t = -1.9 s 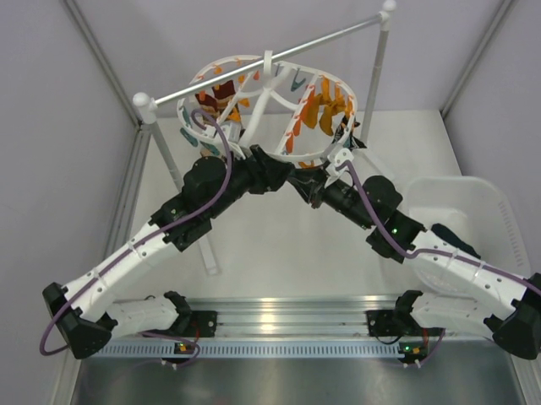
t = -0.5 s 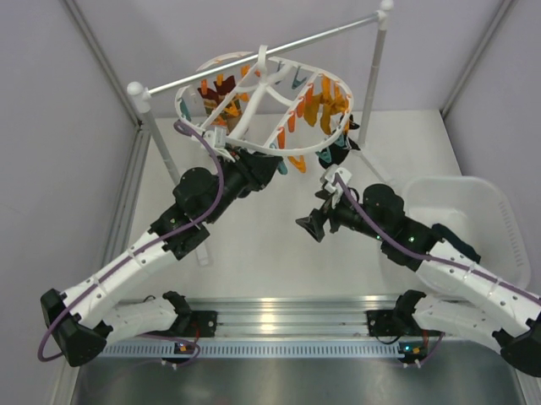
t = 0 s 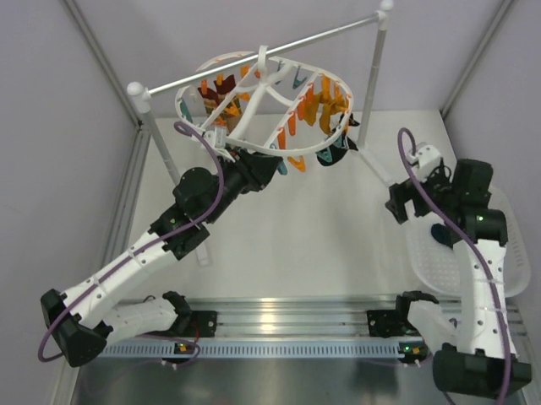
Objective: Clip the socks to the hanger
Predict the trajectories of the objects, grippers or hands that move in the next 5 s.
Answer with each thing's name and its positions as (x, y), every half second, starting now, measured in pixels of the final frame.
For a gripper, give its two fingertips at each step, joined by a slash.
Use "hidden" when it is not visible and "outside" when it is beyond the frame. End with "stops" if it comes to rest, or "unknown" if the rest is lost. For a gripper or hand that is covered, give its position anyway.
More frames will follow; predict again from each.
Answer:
dark navy sock: (456, 241) (456, 241) (456, 241) (456, 241) (456, 241) (456, 241) (456, 241) (454, 230) (450, 219) (448, 226) (447, 233)
robot's right gripper: (388, 204)/(416, 186) (444, 236)/(470, 229) (444, 269)/(461, 263) (454, 241)/(454, 241) (445, 242)/(460, 238) (455, 256)/(456, 255) (450, 232)/(461, 229) (451, 246)/(452, 246) (450, 221)/(451, 221) (454, 214)/(455, 215) (453, 233)/(457, 236)

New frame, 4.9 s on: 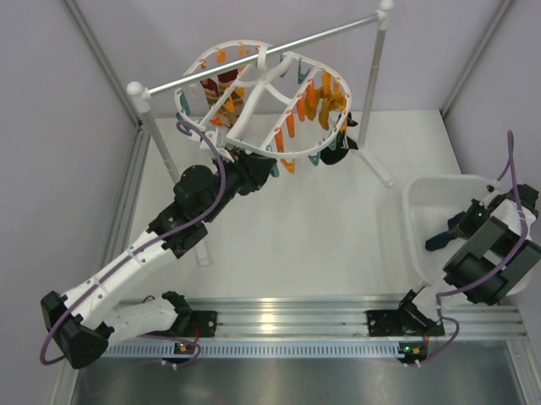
dark navy sock: (447, 233) (446, 236) (444, 239) (444, 241) (444, 242) (441, 226) (432, 192) (356, 195) (305, 196) (289, 195) (285, 192)
robot's right gripper: (450, 233)/(452, 234) (451, 231)/(471, 235) (430, 246)/(446, 239) (428, 245)/(445, 235) (434, 252)/(447, 240) (441, 240)/(441, 240) (444, 189)/(444, 188) (356, 194)/(357, 193) (304, 189)/(304, 188) (289, 190)/(289, 189) (285, 185)/(285, 184)

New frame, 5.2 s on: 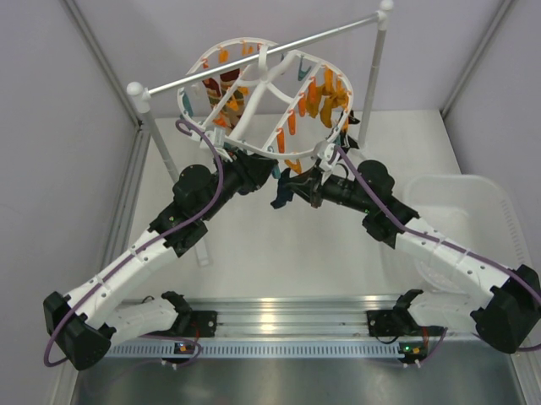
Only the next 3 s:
dark navy sock: (283, 190) (281, 189) (280, 187) (280, 185) (286, 181) (301, 179) (311, 168)
dark navy sock: hidden hidden hidden hidden (261, 171) (273, 173) (287, 180)
robot's left gripper: (270, 160)/(275, 160) (270, 160)/(275, 160) (270, 160)/(275, 160) (260, 161)/(277, 160) (239, 181)/(262, 188) (223, 205)/(249, 222) (199, 205)/(226, 224)
robot's right gripper: (283, 182)/(284, 182) (282, 182)/(282, 182) (280, 180)/(281, 179) (280, 179)/(281, 178) (280, 178)/(284, 172) (296, 201)/(315, 170) (345, 211)/(371, 186)

